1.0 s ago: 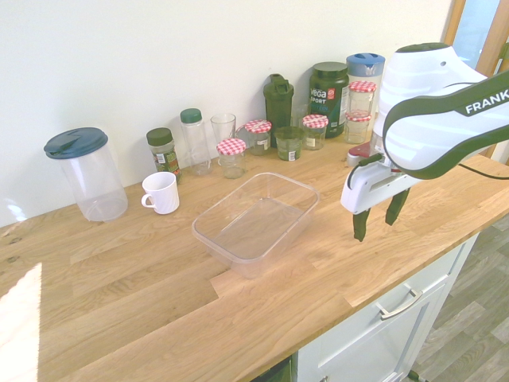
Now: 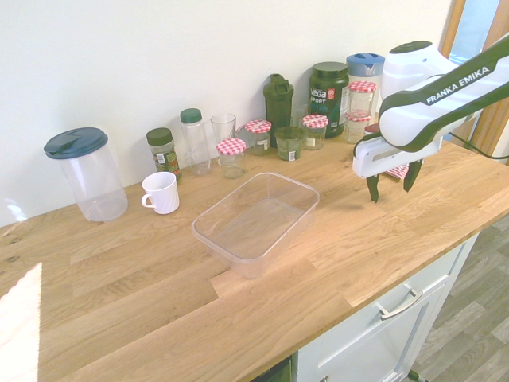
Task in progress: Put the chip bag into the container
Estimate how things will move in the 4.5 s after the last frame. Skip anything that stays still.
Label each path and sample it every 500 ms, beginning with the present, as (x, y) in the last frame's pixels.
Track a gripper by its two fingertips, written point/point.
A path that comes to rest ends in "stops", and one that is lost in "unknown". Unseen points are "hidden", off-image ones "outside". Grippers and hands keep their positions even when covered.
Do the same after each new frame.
red and white striped chip bag: (383, 158) (383, 158) (383, 158) (383, 158) (382, 157) (379, 155) (341, 137) (263, 162) (254, 188) (249, 201)
robot gripper: (375, 202)/(406, 191) (378, 190)/(408, 178) (381, 178)/(409, 165) (382, 176)/(405, 166) (385, 175)/(399, 169) (386, 172)/(392, 168) (357, 150)/(362, 146) (280, 171)/(286, 168) (271, 202)/(276, 198) (266, 219)/(271, 215)

